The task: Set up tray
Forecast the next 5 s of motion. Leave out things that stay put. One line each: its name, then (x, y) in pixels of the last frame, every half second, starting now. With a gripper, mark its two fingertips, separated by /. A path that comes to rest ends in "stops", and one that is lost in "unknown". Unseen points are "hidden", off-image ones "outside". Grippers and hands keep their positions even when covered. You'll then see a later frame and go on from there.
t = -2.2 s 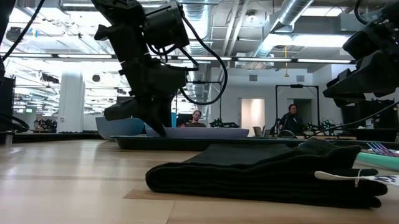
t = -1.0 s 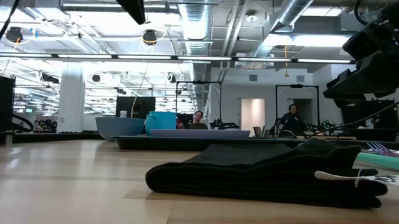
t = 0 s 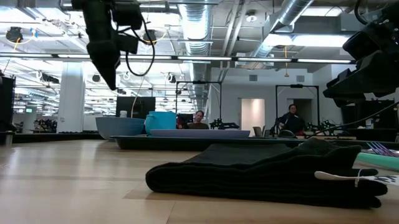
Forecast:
blue-grey bowl: (120, 128) (120, 128) (120, 128) (120, 128) (120, 128) (120, 128) (120, 128) (118, 128) (101, 128) (73, 122) (66, 72)
robot's left gripper: (115, 90)/(114, 89) (116, 104)/(113, 105) (116, 107)/(113, 108) (113, 110)/(111, 111) (118, 110)/(115, 112) (117, 119)/(113, 121) (114, 132)/(110, 134) (106, 132)/(105, 133) (92, 131)/(92, 131) (65, 122)/(65, 122) (47, 68)/(47, 68)

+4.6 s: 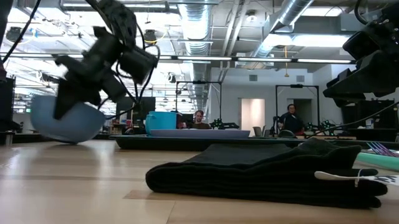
blue-grey bowl: (67, 120) (65, 60) (89, 6) (130, 27) (173, 51) (210, 78) (205, 86) (204, 89) (198, 103) (193, 118) (194, 119)
robot's left gripper: (54, 117)/(54, 117) (55, 51)/(55, 50) outside outside (178, 44)/(178, 44) (203, 80)/(203, 80) (197, 85)/(197, 85) (200, 86)/(200, 86) (190, 107)/(190, 107) (183, 120)/(183, 120) (185, 122)/(185, 122)

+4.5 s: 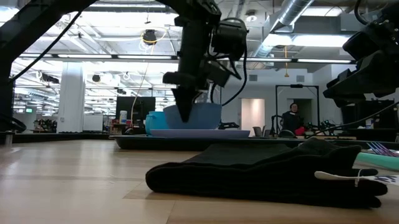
robot's left gripper: (183, 120)/(183, 120) (185, 122)/(185, 122) (185, 122)/(185, 122) (186, 122)/(184, 122) (187, 122)/(182, 123) (182, 121)/(176, 122) (187, 103)/(182, 103) (199, 31)/(194, 20) outside outside outside

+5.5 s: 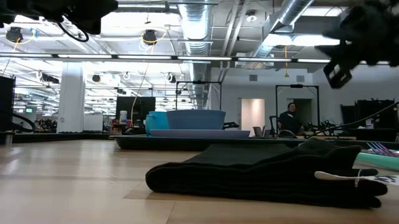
folded black napkin: (267, 174) (267, 174) (267, 174) (267, 174) (267, 174) (267, 174) (267, 174) (268, 173) (266, 170) (284, 165) (307, 103)
robot's left gripper: (116, 2)/outside (116, 4)/outside (116, 4)/outside (116, 6)/outside (116, 6)/outside (116, 5)/outside (113, 3)/outside outside stops
robot's right gripper: (321, 37)/(314, 45) outside/(308, 4) (252, 2)/(251, 10) (240, 65)/(236, 69) (244, 69)/(237, 78) (252, 63)/(245, 74) (290, 127)/(277, 132) (285, 180)/(265, 173) outside/(273, 210) (283, 213)/(282, 211) (326, 75)/(325, 75)

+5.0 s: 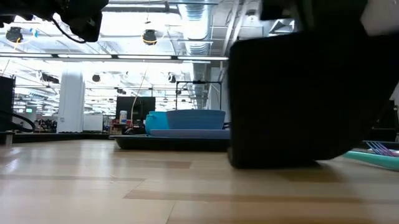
folded black napkin: (309, 96) (265, 66) (291, 46) (290, 33) (282, 37) (281, 53) (273, 81) (265, 109) (256, 118) (260, 119) (271, 125)
robot's right gripper: (327, 68)/(327, 68) outside outside outside (289, 9)/(289, 9) (291, 22)/(291, 22) (268, 61)/(268, 61) (264, 93)/(264, 93) (256, 105)/(256, 105) (266, 104)/(266, 104) (277, 119)/(277, 119)

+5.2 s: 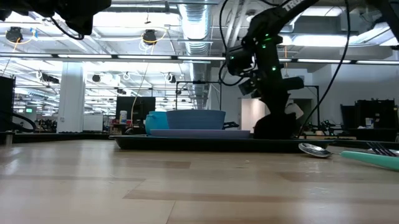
folded black napkin: (275, 128) (274, 129) (278, 131) (281, 133) (283, 134) (285, 138) stops
robot's left gripper: outside (112, 2)/outside (112, 2)/outside (112, 2)/outside (111, 2)/outside (111, 2)/outside outside outside outside outside outside
robot's right gripper: (279, 123)/(279, 123) (278, 125)/(278, 125) (288, 132)/(288, 132) (286, 132)/(285, 132) (288, 133)/(284, 133) (291, 133)/(282, 132) (322, 126)/(311, 129) (331, 72)/(330, 79) (307, 21)/(319, 44) (366, 82)/(388, 91) outside

